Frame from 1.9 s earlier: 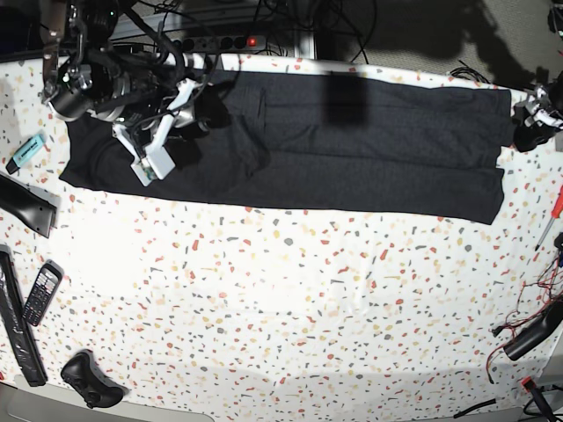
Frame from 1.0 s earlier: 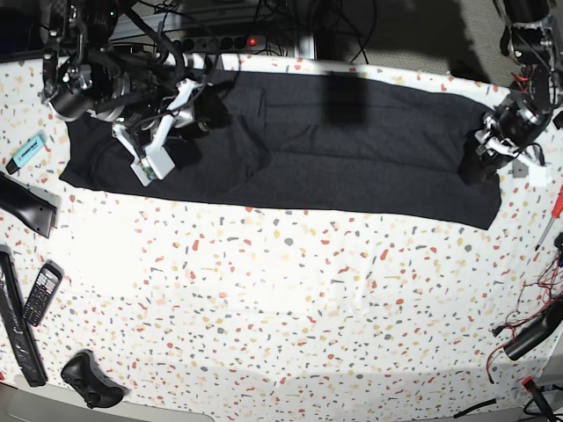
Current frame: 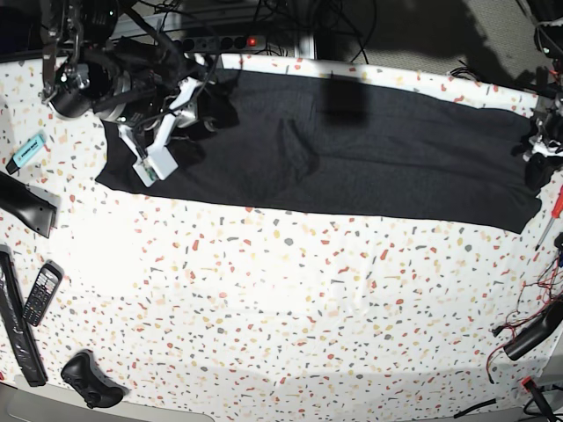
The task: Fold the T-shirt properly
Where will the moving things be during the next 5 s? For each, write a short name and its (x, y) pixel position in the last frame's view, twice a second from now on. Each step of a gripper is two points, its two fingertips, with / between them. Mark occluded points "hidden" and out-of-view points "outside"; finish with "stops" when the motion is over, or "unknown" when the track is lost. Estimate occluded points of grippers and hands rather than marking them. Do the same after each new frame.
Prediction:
black T-shirt with colorful print: (312, 148) (311, 148) (311, 149) (310, 149) (289, 146) (266, 141) (257, 138) stops
robot's left gripper: (539, 198)/(538, 199) (517, 194)/(510, 198) (513, 206)/(512, 206) (514, 217)/(513, 217) (463, 210)/(462, 210) (328, 173)/(327, 172) (287, 170)/(272, 155) (354, 197)/(338, 184) (341, 136)/(324, 119) (281, 103)/(275, 94) (295, 167)/(284, 152)
robot's right gripper: (223, 136)/(206, 150) (223, 136)/(206, 150) (222, 136)/(206, 150) (222, 136)/(206, 150) (222, 136)/(206, 149) (222, 136)/(206, 149) (222, 136)/(206, 149) (173, 177)/(154, 188) (122, 191)/(103, 198) stops

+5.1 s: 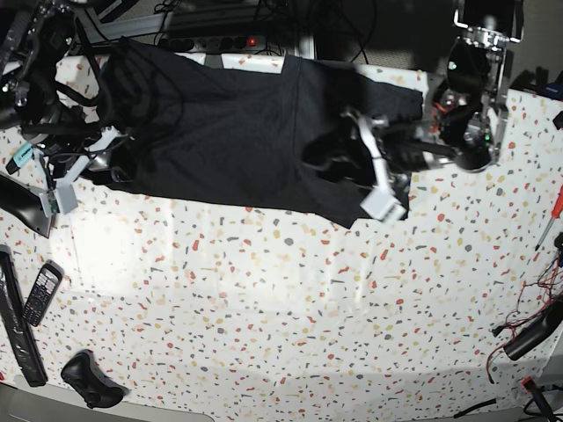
black T-shirt with colorful print: (257, 136) (257, 136) (257, 136) (258, 136) (263, 136) (201, 154) (243, 150) (288, 145) (302, 140) stops
robot's left gripper: (319, 183)/(307, 169) (394, 202)/(378, 192) (425, 212)/(409, 204) (425, 211)/(409, 204) (426, 208)/(411, 201) (430, 178)/(415, 172) (424, 169)/(411, 166) (422, 169)/(410, 166) (436, 172)/(424, 169) stops
robot's right gripper: (126, 189)/(107, 196) (97, 150)/(79, 156) (78, 130)/(65, 131) (119, 132)/(107, 133) (161, 144)/(159, 144) (100, 194)/(98, 195) (250, 185)/(248, 187) (360, 169)/(343, 187) (346, 165)/(328, 184) (377, 142)/(362, 164) (391, 106)/(382, 132)

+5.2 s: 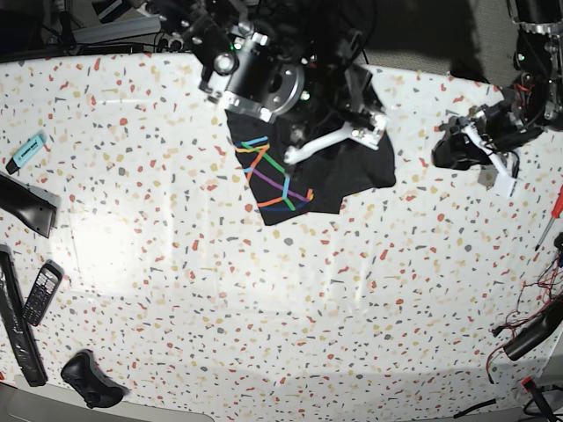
black T-shirt with colorful print: (305, 136) (305, 137) (305, 137) (306, 137) (309, 134) (310, 133) (311, 132) (312, 132) (308, 142) (304, 152) (324, 142)
robot's left gripper: (448, 176)/(435, 173) (446, 179)/(435, 175) (441, 175)/(429, 170) (442, 168)/(430, 163) (447, 170)/(434, 164) (447, 170)/(434, 164) (429, 163)/(423, 159) (368, 123)/(368, 122) (351, 148)/(351, 148) (343, 228)/(343, 228) (350, 252)/(350, 252)
robot's right gripper: (390, 119)/(381, 147) (333, 174)/(318, 199) (332, 200)/(314, 216) (328, 205)/(326, 206) (380, 136)/(379, 138) (415, 66)/(403, 90) (371, 163)/(365, 170) (329, 202)/(329, 202) (253, 202)/(253, 202) (244, 172)/(244, 172) (272, 206)/(272, 206)

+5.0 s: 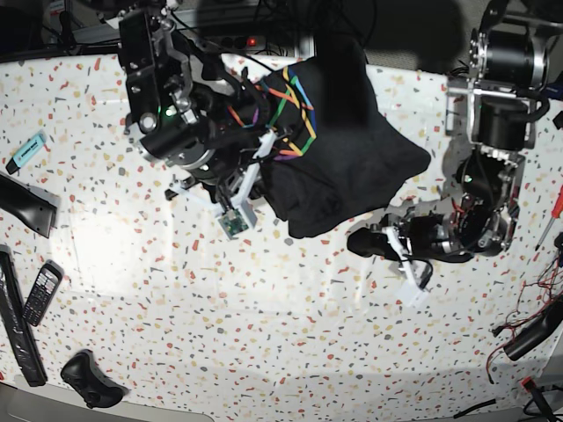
black T-shirt with colorful print: (324, 142) (318, 136) (308, 134) (317, 134) (319, 133) (318, 136) (316, 150) (316, 163) (317, 174) stops
robot's left gripper: (350, 252)/(350, 252) (363, 170)/(363, 170) (362, 146)/(362, 146) (418, 170)/(418, 170) (405, 104)/(405, 104) (374, 146)/(374, 146) (388, 215)/(388, 215) (404, 241)/(404, 241) (415, 233)/(415, 233) (474, 200)/(474, 200) (508, 107)/(508, 107)
robot's right gripper: (272, 206)/(272, 206) (315, 189)/(315, 189) (280, 250)/(280, 250) (283, 209)/(283, 209) (279, 141)/(279, 141) (285, 135)/(285, 135) (296, 167)/(296, 167) (297, 203)/(297, 203) (297, 227)/(297, 227) (238, 214)/(238, 214) (123, 121)/(122, 121)

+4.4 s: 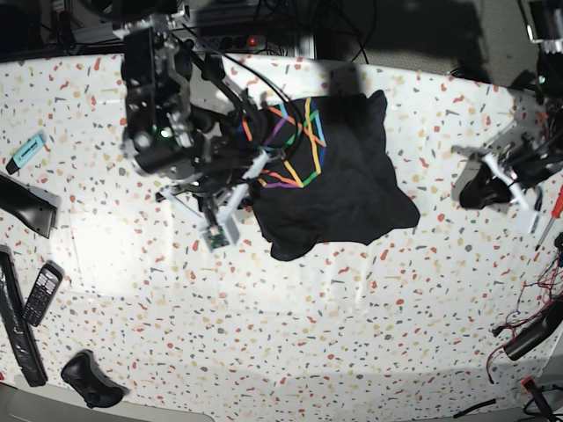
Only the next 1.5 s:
robot's left gripper: (461, 215)/(461, 215) (506, 128)/(506, 128) (483, 39)/(483, 39) (457, 10)/(457, 10)
robot's right gripper: (259, 220)/(258, 220) (132, 142)/(131, 142) (119, 42)/(119, 42) outside

